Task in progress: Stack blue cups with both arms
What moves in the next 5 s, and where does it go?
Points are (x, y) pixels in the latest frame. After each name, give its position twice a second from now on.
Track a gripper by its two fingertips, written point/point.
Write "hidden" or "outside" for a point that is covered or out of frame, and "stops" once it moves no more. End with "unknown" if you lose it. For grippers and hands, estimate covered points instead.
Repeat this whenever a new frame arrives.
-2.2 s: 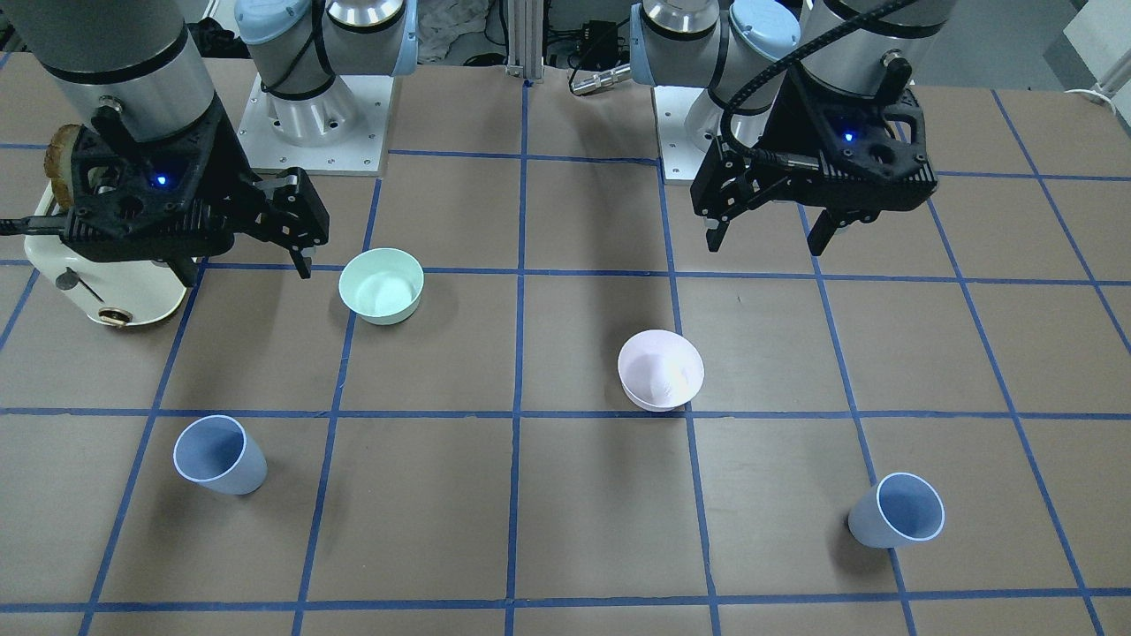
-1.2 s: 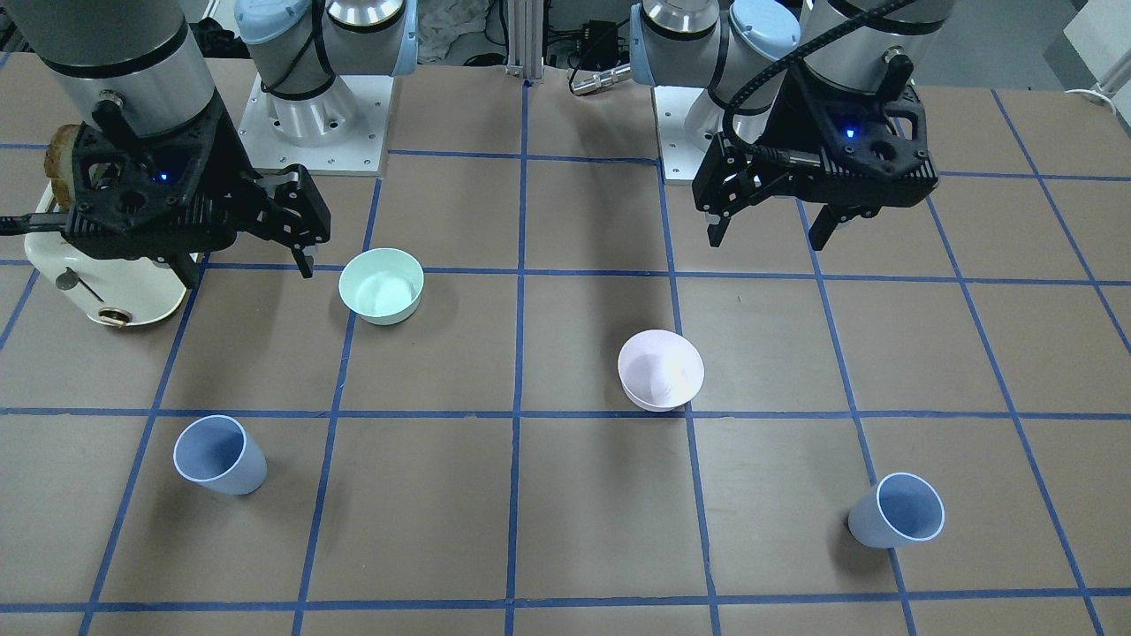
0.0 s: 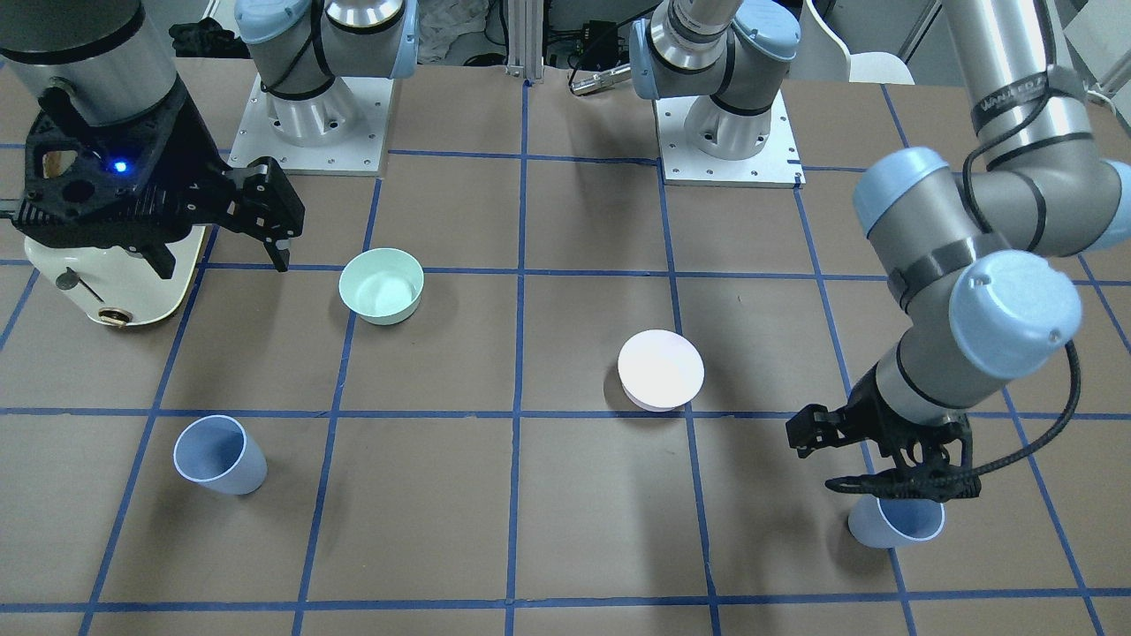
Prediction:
blue cup: (896, 511) (892, 510) (888, 509) (802, 506) (678, 503) (554, 499) (520, 499) stops
robot's left gripper: (876, 448)/(801, 449) (887, 490)/(824, 491) (866, 502)/(845, 501) (758, 482)/(755, 482) (598, 461)/(595, 461) (504, 479)/(501, 479) (508, 481)/(473, 478) (632, 422)/(547, 421) (748, 273)/(655, 267) (759, 229)/(667, 223) (764, 251)/(670, 245)
robot's right gripper: (282, 266)/(177, 272) (280, 262)/(175, 268) (280, 262)/(174, 268) (280, 262)/(174, 268) (279, 263)/(173, 268) (277, 263)/(171, 268) (276, 263)/(170, 268) (275, 264)/(169, 269) (276, 268)/(170, 274) (228, 309)/(124, 312) (173, 378)/(75, 385)

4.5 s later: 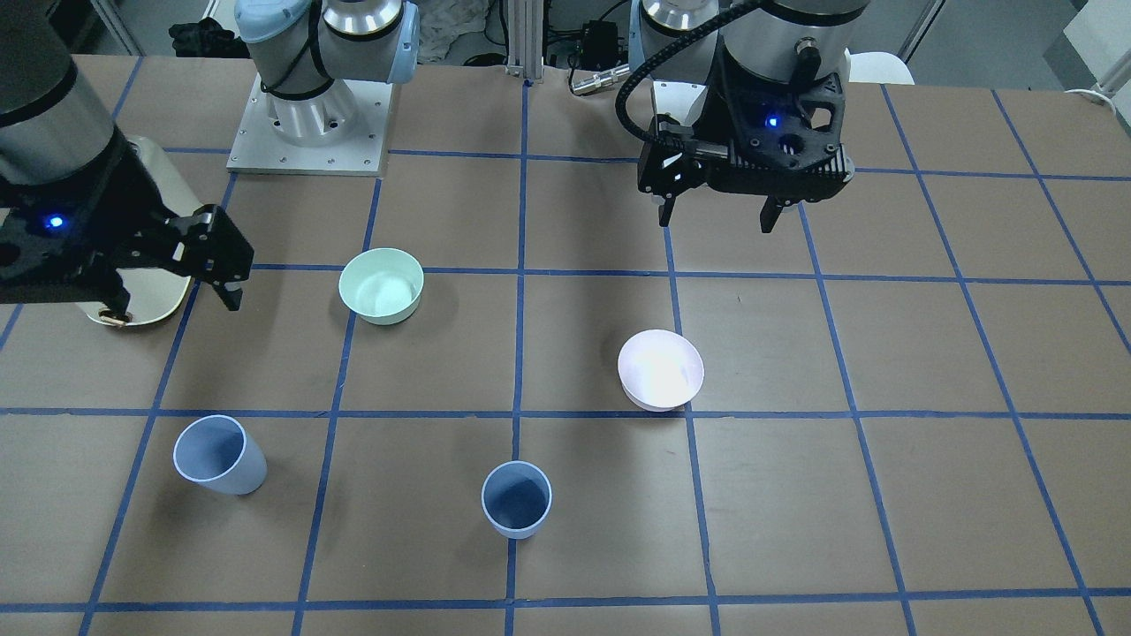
blue cup: (219, 454) (219, 454) (219, 454) (218, 454) (217, 454) (227, 457) (258, 465) (325, 480) (433, 500) (465, 493) (498, 485)
robot's left gripper: (759, 228)/(667, 222) (764, 252)/(670, 245) (764, 248)/(671, 241) (765, 243)/(672, 237) stops
robot's right gripper: (234, 304)/(130, 308) (174, 375)/(76, 381) (175, 432)/(88, 438) (202, 446)/(127, 452) (208, 451)/(162, 454) (181, 455)/(177, 455) (188, 460)/(184, 460) (298, 473)/(294, 473) (408, 493)/(404, 492) (466, 477)/(462, 476) (486, 473)/(482, 472)

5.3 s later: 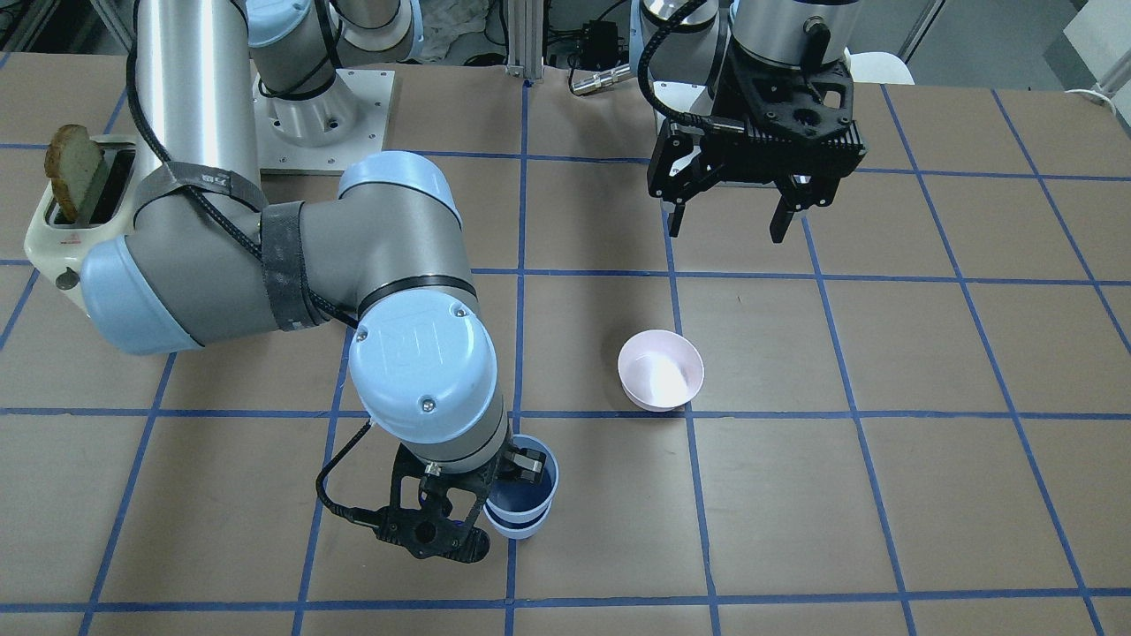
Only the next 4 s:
robot's right gripper: (486, 470)/(483, 469) (487, 473)/(484, 472) (490, 482)/(459, 475) (385, 457)/(293, 456) (278, 359)/(175, 364) (279, 268)/(176, 272) (279, 247)/(174, 253) (274, 260)/(167, 265) (272, 261)/(166, 266)

